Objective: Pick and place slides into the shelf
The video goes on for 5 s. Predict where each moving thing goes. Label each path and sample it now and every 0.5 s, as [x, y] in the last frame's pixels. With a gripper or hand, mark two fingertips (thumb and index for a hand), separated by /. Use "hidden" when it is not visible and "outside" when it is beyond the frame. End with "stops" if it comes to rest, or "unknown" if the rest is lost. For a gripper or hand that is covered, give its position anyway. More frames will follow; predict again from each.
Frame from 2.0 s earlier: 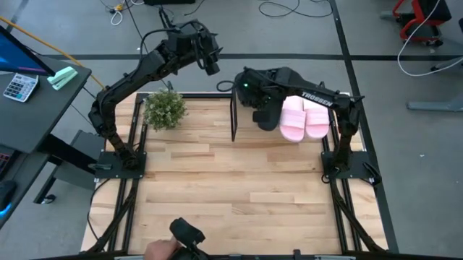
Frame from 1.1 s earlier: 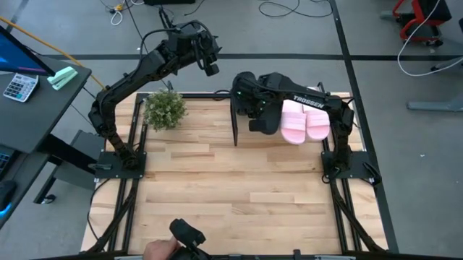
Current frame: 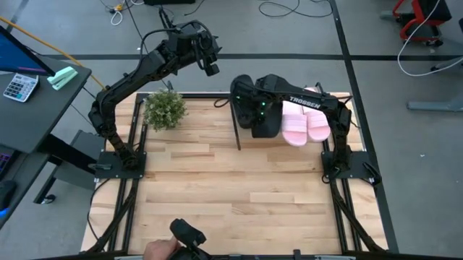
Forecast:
hand on the left: [178, 247]/[175, 237] [179, 247]/[176, 237] [182, 252]/[180, 241] [185, 256]/[182, 243] outside outside outside outside outside outside outside
robot's left gripper: [218, 37]/[222, 47] [218, 37]/[222, 47] [217, 37]/[221, 46] [225, 57]/[227, 65] [219, 77]/[219, 82] [214, 86]/[214, 87] [213, 93]/[213, 94] [209, 99]/[209, 99] [184, 112]/[184, 112] [177, 127]/[177, 127] [174, 130]/[174, 130]
robot's right gripper: [254, 129]/[253, 121] [258, 131]/[256, 121] [249, 122]/[248, 120] [248, 123]/[248, 123] [251, 129]/[251, 129] [249, 119]/[249, 119] [252, 104]/[252, 104] [259, 103]/[259, 103] [269, 99]/[269, 99] stops

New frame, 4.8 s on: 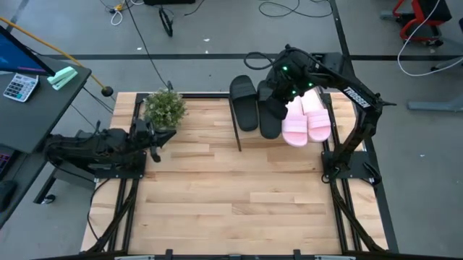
robot's left gripper: [177, 131]/[177, 131] [168, 129]/[168, 130] [173, 133]/[173, 133] [178, 144]/[178, 144] [181, 154]/[181, 154] stops
robot's right gripper: [267, 102]/[267, 102] [267, 102]/[267, 102] [267, 105]/[267, 105] [267, 105]/[267, 105] [267, 108]/[267, 108] [279, 121]/[279, 121] [290, 139]/[290, 139] [285, 155]/[285, 155] [289, 157]/[289, 157] stops

